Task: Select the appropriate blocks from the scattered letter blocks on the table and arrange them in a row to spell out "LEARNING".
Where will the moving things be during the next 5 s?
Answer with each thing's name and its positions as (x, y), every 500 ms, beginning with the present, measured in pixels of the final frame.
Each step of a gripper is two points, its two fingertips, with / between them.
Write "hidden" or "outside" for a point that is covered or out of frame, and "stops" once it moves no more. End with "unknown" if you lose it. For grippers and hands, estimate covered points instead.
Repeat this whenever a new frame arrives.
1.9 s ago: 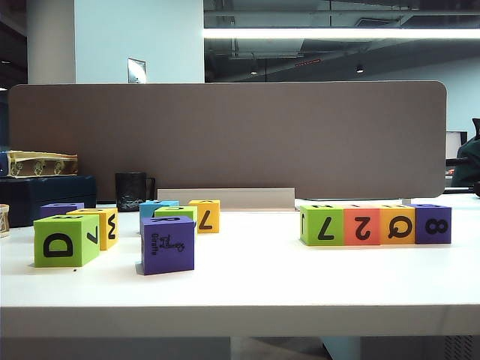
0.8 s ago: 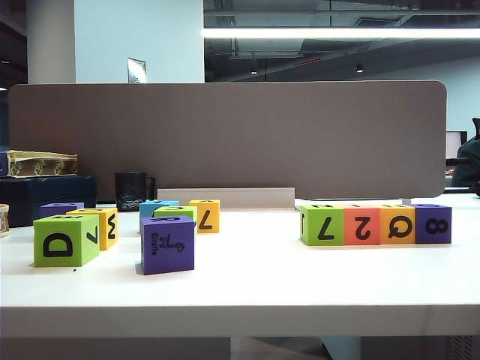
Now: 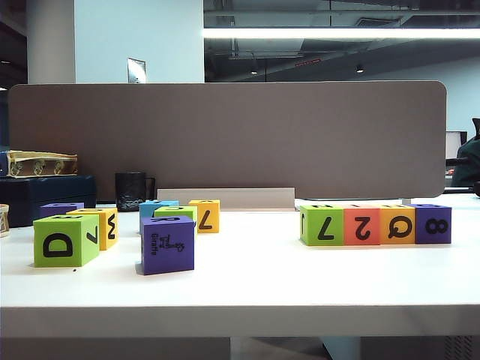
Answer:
robot's left gripper: outside outside outside (31, 52)/(31, 52) (48, 82)/(48, 82) (95, 102)/(95, 102) (100, 91)/(100, 91) (134, 94)/(134, 93) (134, 95)/(134, 95) (124, 102)/(125, 101) (134, 121)/(143, 115)
robot's right gripper: outside outside outside (371, 16)/(371, 16) (353, 29)/(353, 29) (354, 41)/(354, 41) (335, 37)/(335, 37) stops

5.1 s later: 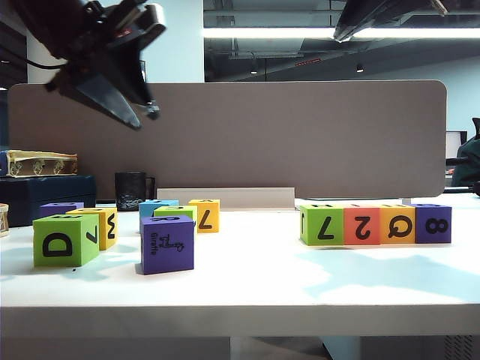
purple giraffe block: (167, 245) (167, 245) (167, 245) (167, 245) (167, 245) (191, 233) (226, 201) (250, 186) (261, 185) (258, 204) (256, 213)
robot's left gripper: (139, 128)/(154, 119) (132, 198)/(162, 191) (136, 195)/(162, 194) (152, 230)/(166, 236) (160, 243)/(177, 248) (168, 243)/(191, 243) (227, 202)/(260, 196) (232, 196)/(266, 186) (250, 188)/(283, 178) (244, 209)/(278, 199) (242, 220)/(276, 211)
robot's right gripper: (334, 39)/(334, 39) (338, 45)/(338, 45) (339, 47)/(339, 47) (348, 58)/(348, 58) (349, 59)/(349, 59) (348, 59)/(348, 59) (346, 58)/(346, 58) (346, 58)/(346, 58) (346, 58)/(346, 58) (350, 60)/(350, 60) (351, 60)/(351, 60)

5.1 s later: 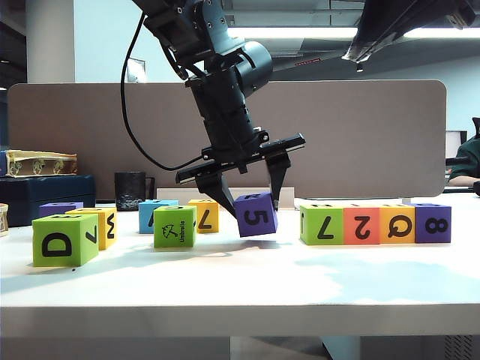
purple giraffe block: (256, 214) (260, 220) (264, 225) stops
robot's left gripper: (242, 220)/(276, 211) (243, 229)/(278, 220) (248, 227)/(291, 213) (217, 208)/(261, 195) (150, 156)/(190, 152) (95, 158)/(129, 170) (61, 165)/(100, 162) (62, 172)/(103, 164) (67, 168)/(108, 163) (113, 165)/(151, 157) (146, 203)/(187, 196)
robot's right gripper: (351, 60)/(351, 60) (351, 61)/(351, 61) (351, 61)/(351, 61) (351, 61)/(351, 61) (351, 61)/(351, 61) (351, 61)/(351, 61) (349, 59)/(349, 59) (347, 58)/(347, 58) (346, 58)/(346, 58) (345, 57)/(345, 57) (343, 55)/(343, 55)

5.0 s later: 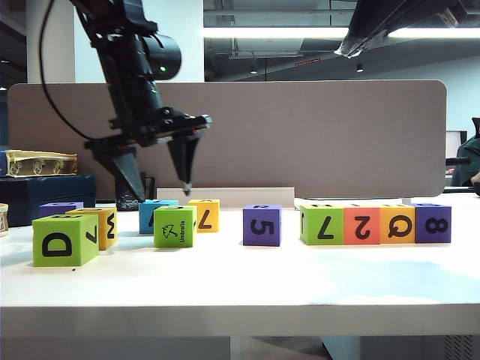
green umbrella block: (175, 227) (175, 227) (175, 227) (174, 219) (163, 191) (94, 178) (49, 196) (12, 220) (7, 226) stops
robot's left gripper: (142, 200)/(184, 194) (154, 207)/(196, 201) (156, 219)/(199, 213) (162, 220)/(196, 216) (161, 197)/(189, 193) (86, 168)/(114, 170) (33, 170)/(75, 171) (32, 136)/(75, 137) (79, 130)/(118, 122) (183, 150)/(219, 142) (192, 181)/(228, 174)

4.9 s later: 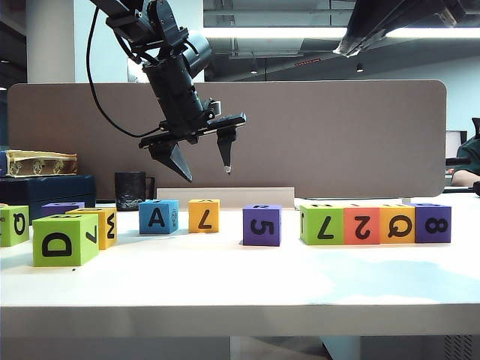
yellow block with 7 and E: (204, 216) (204, 216) (204, 216) (204, 216) (212, 212) (202, 206) (224, 208) (215, 216) (213, 227) stops
robot's left gripper: (193, 181)/(229, 174) (189, 184)/(226, 176) (188, 197)/(225, 190) (192, 212)/(219, 208) (200, 213)/(227, 206) (188, 203)/(217, 198) (208, 205)/(239, 200) (201, 214)/(233, 209) (195, 218)/(235, 212) (159, 159)/(196, 154) (124, 145)/(159, 141)

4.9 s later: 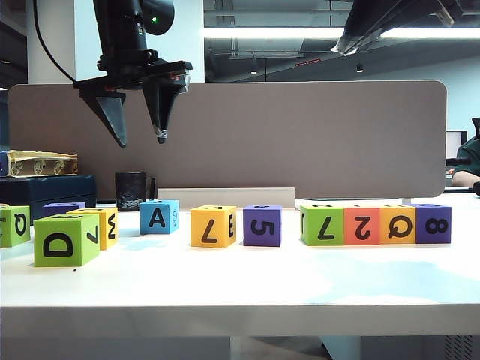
green block with D: (66, 240) (66, 240) (66, 240) (66, 240) (66, 240) (65, 240) (72, 241) (101, 225) (126, 213) (138, 221) (141, 239)
robot's left gripper: (122, 148)/(157, 144) (117, 105)/(151, 97) (62, 94)/(101, 86) (32, 177)/(79, 177) (44, 187)/(93, 187) (40, 228)/(89, 231) (52, 231)/(85, 237) (97, 215)/(122, 214) (104, 211)/(116, 216) (138, 210)/(137, 221) (141, 226)/(139, 237)

